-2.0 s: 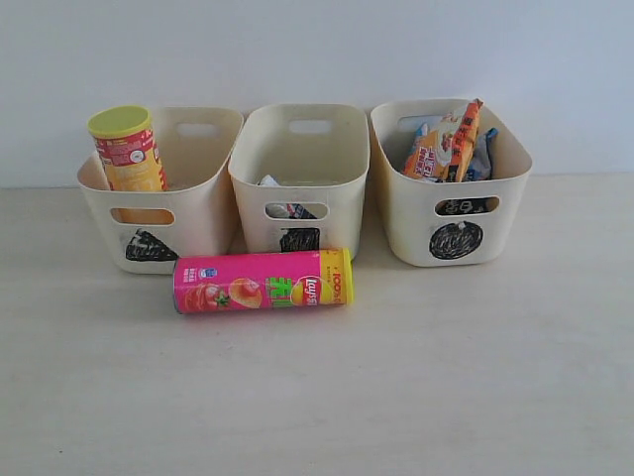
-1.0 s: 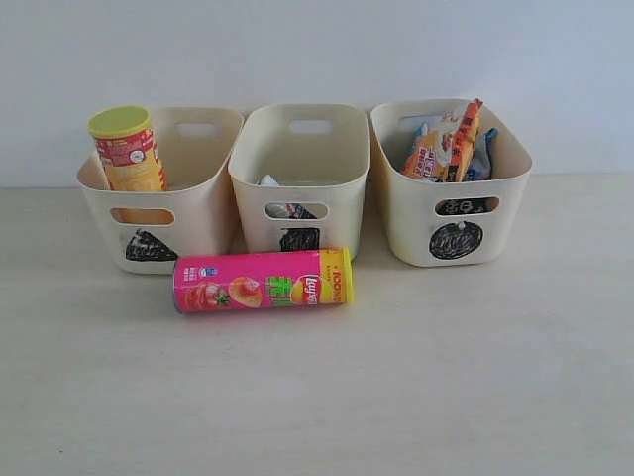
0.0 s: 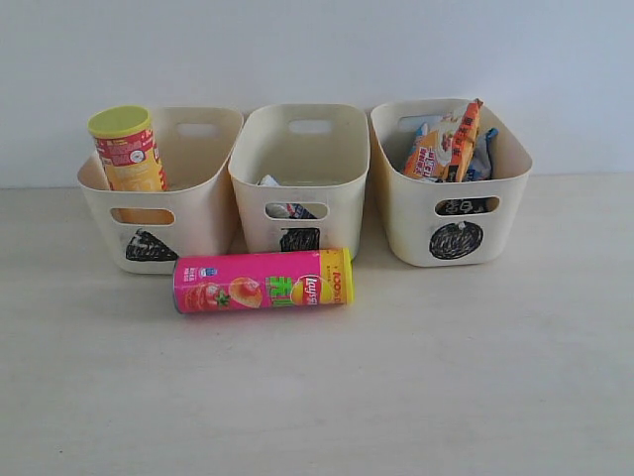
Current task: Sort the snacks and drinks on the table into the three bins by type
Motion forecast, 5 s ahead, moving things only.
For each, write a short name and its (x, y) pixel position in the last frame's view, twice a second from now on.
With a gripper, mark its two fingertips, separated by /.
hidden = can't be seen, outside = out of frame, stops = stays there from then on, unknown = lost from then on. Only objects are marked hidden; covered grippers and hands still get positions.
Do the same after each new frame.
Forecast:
pink Lay's chip can: (263, 281) (263, 281) (263, 281) (263, 281) (263, 281) (263, 281) (264, 277) (265, 278) (240, 278) (165, 58) (186, 76)
robot's left gripper: outside outside outside outside (177, 242)/(182, 283) (225, 256)/(231, 326) (247, 237)/(255, 301) (252, 263)/(255, 313) (231, 256)/(225, 312) (147, 64)/(199, 74) (170, 95)/(216, 97)

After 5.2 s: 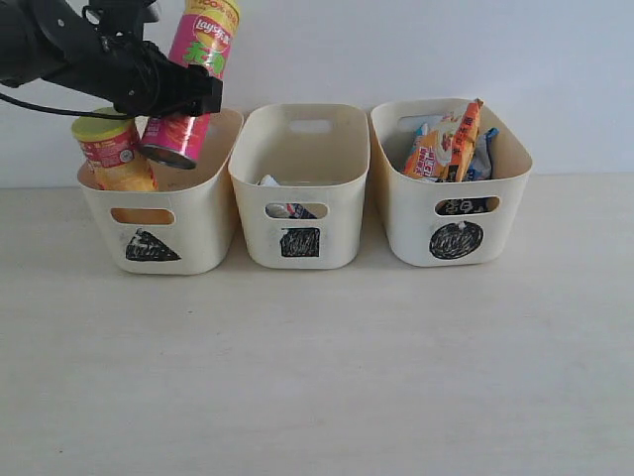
pink Lay's chip can: (191, 82) (171, 202) stops
robot's left gripper: (174, 103)/(220, 104) (166, 52)/(218, 50) outside outside outside stops

